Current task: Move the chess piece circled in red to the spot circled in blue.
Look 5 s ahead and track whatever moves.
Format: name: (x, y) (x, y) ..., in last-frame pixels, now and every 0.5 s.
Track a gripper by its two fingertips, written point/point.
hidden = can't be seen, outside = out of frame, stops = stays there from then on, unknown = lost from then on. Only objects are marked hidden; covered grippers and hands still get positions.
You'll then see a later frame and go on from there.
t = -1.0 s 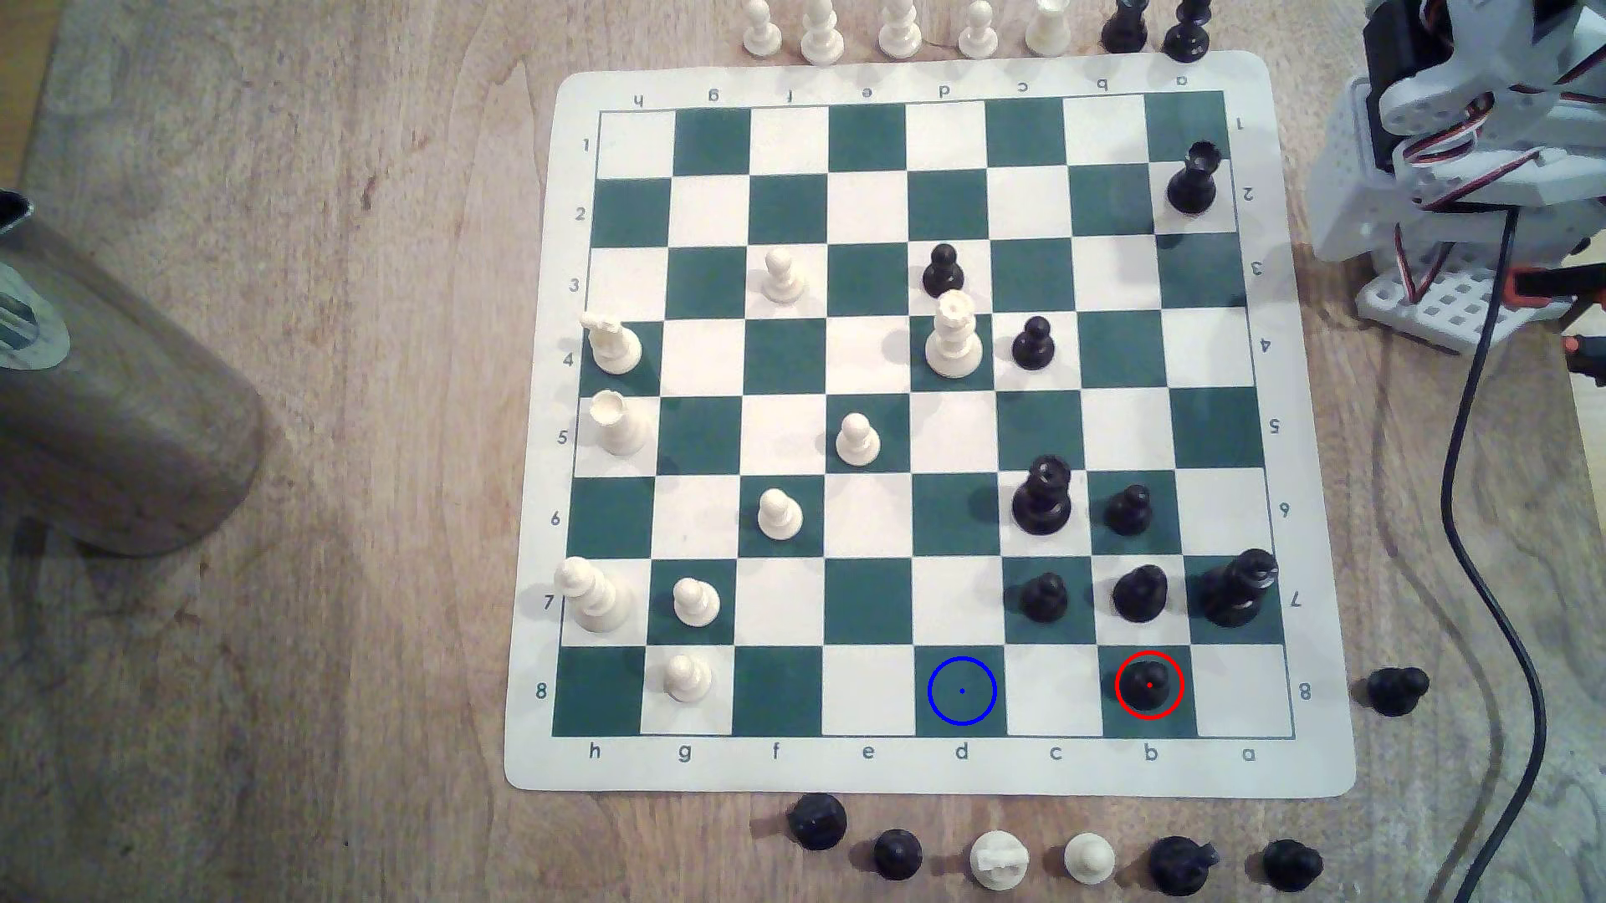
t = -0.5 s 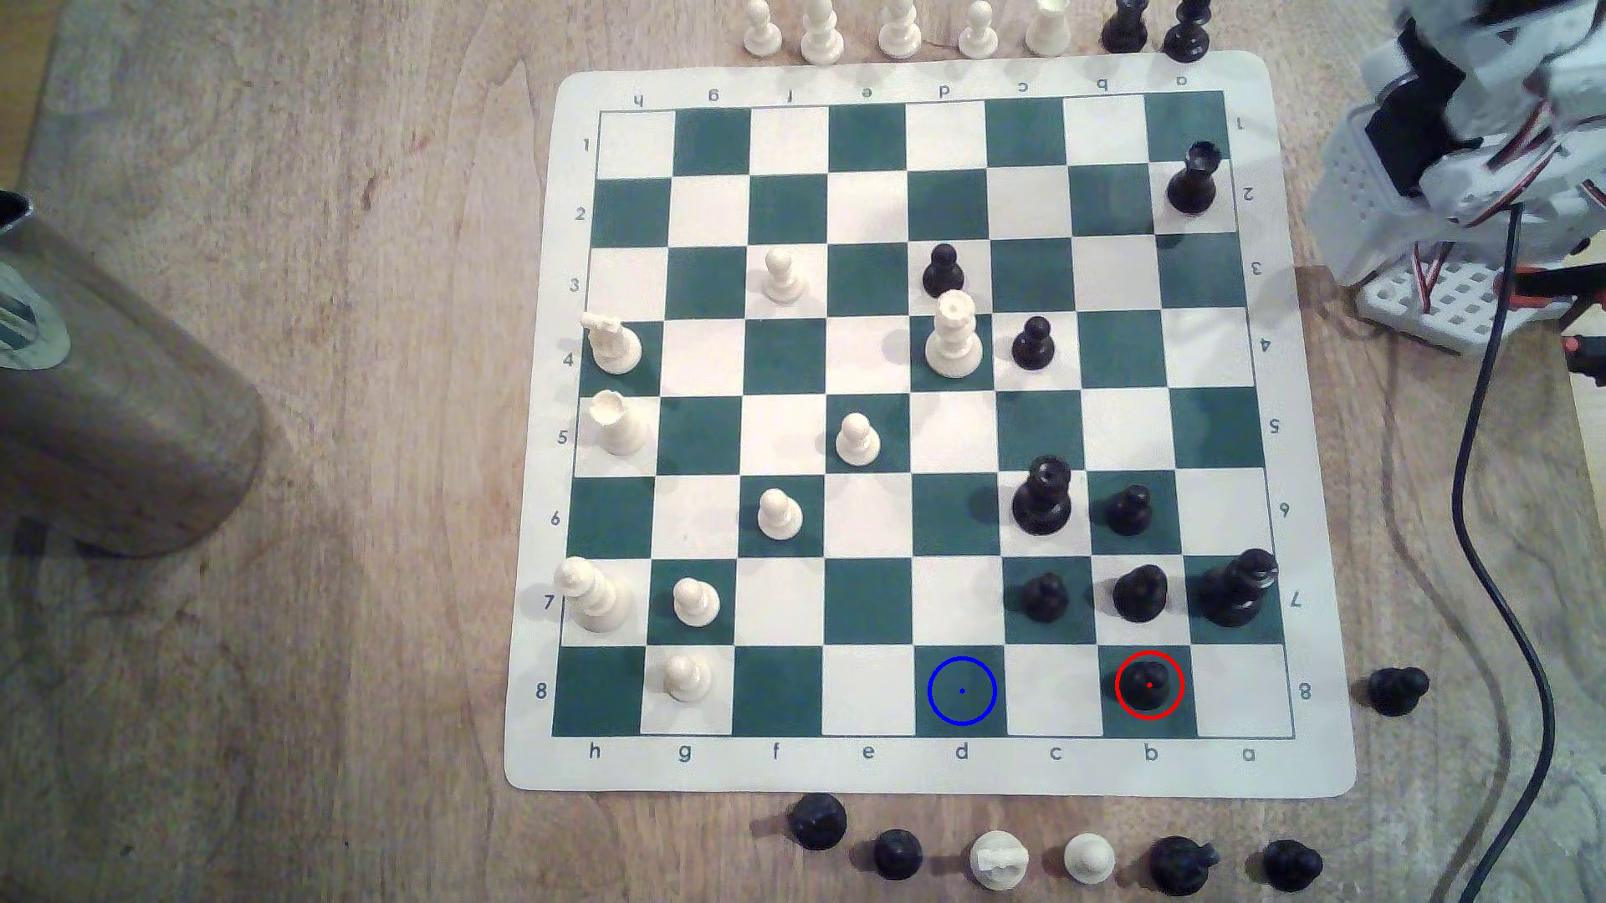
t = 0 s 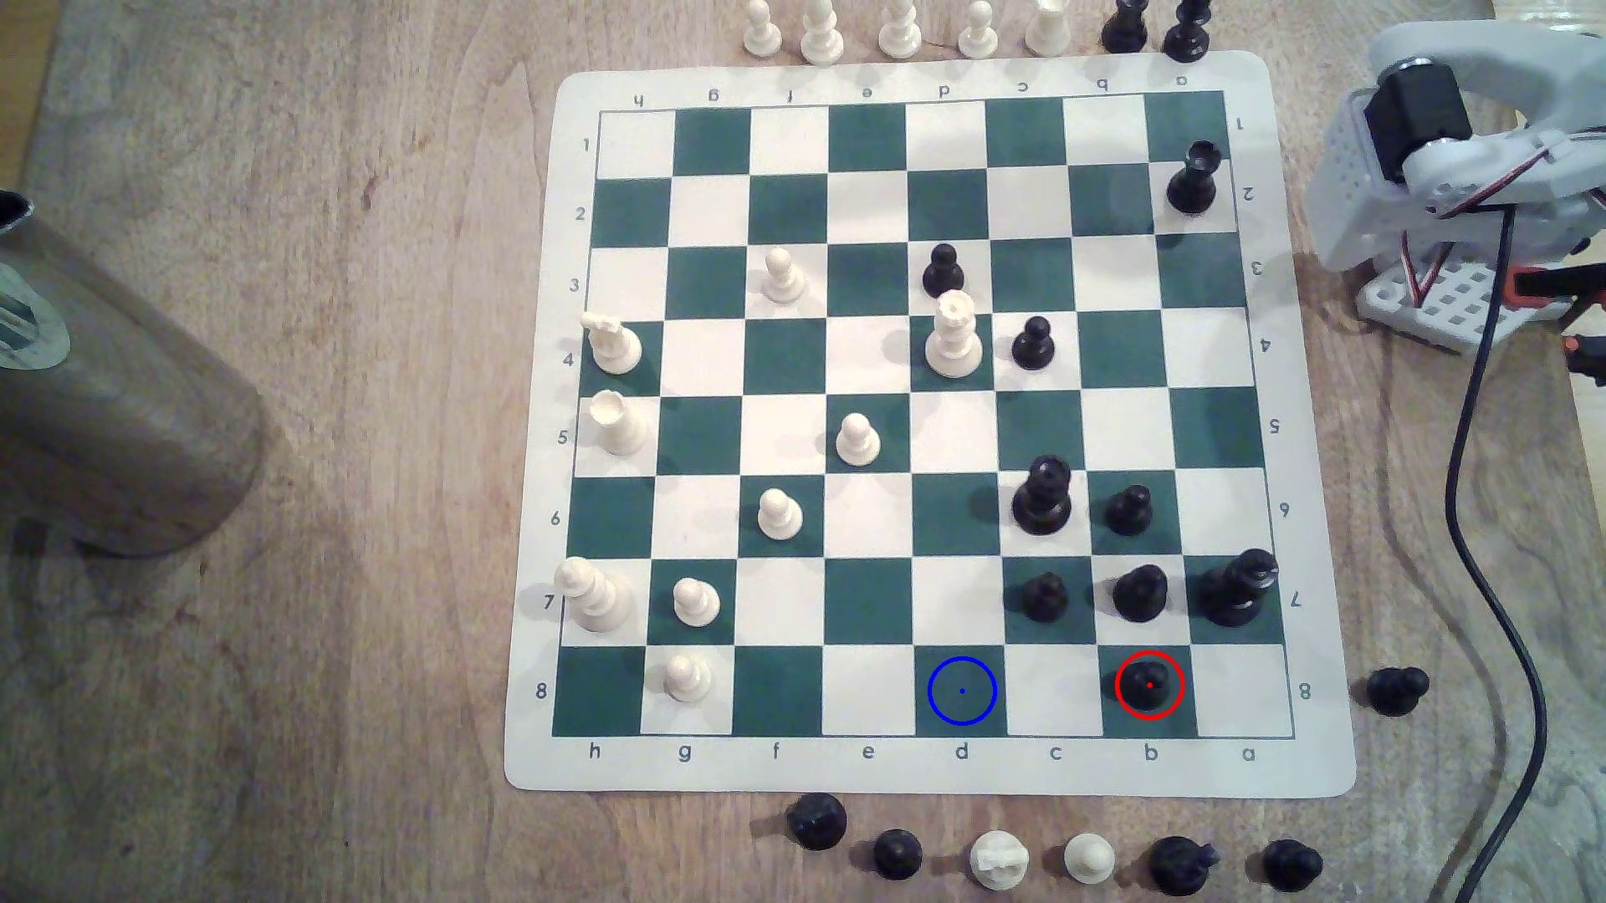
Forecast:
black chess piece: (1147, 682) (1147, 682) (1147, 682) hidden hidden hidden hidden hidden hidden (1047, 695) (957, 682)
gripper: (1203, 88)/(1203, 87) (1147, 530)/(1099, 472) (1268, 752)/(1226, 726) (1240, 873)/(1203, 851) (1217, 879)/(1184, 858) (1204, 893)/(1173, 874) (1198, 901)/(1170, 883) (1199, 899)/(1183, 889) outside outside outside

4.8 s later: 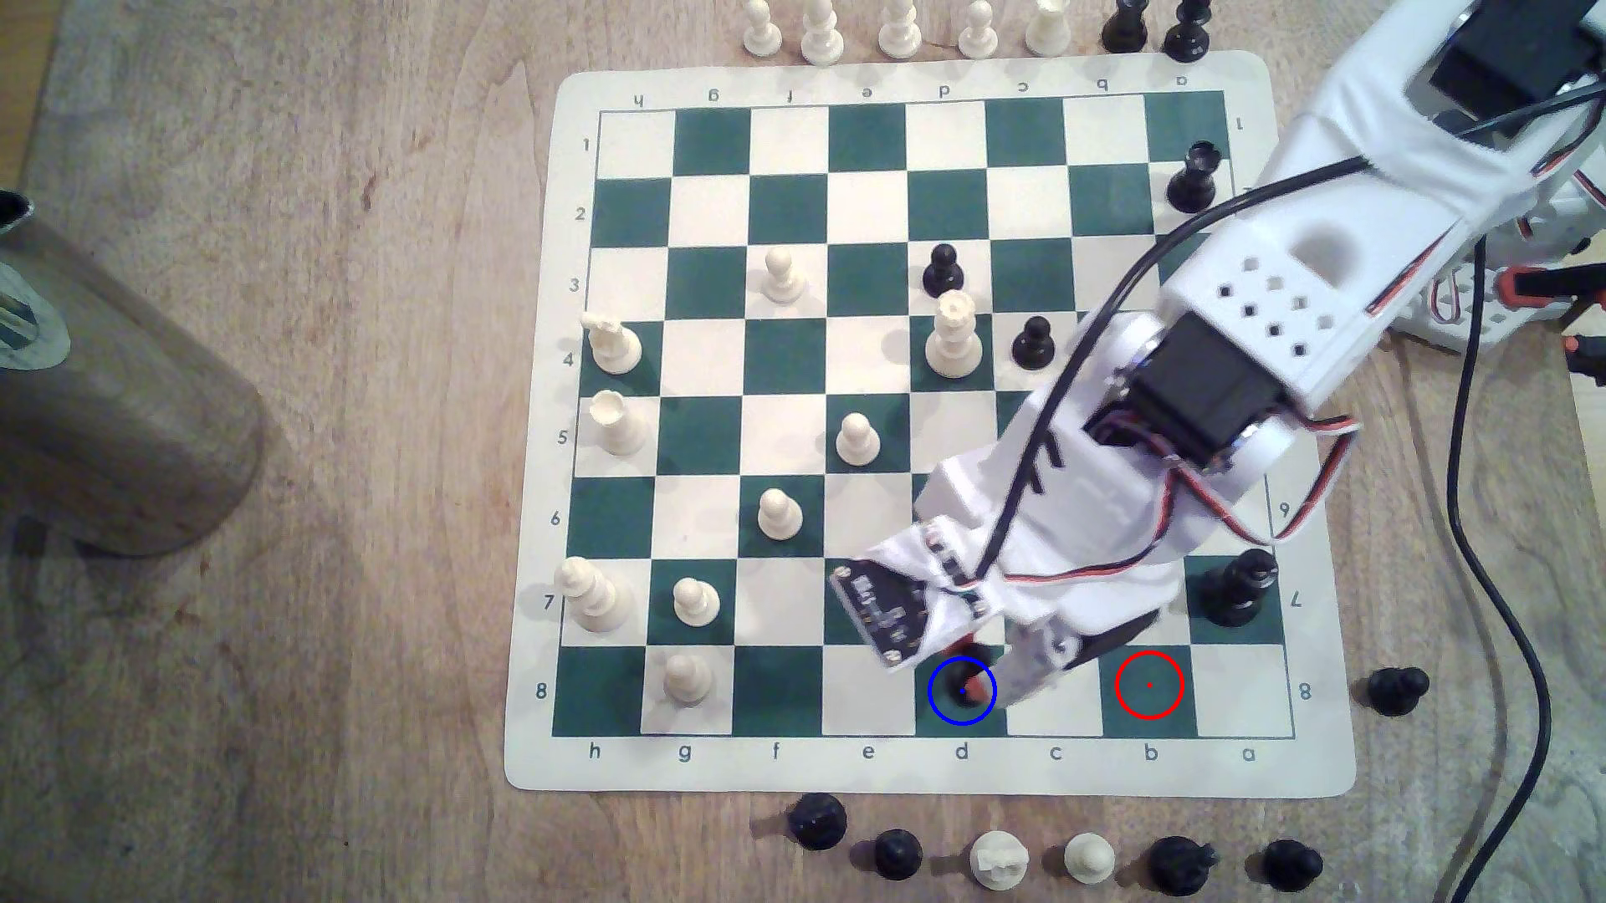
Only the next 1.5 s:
gripper: outside outside/(979, 891) outside/(973, 896) outside/(962, 871)

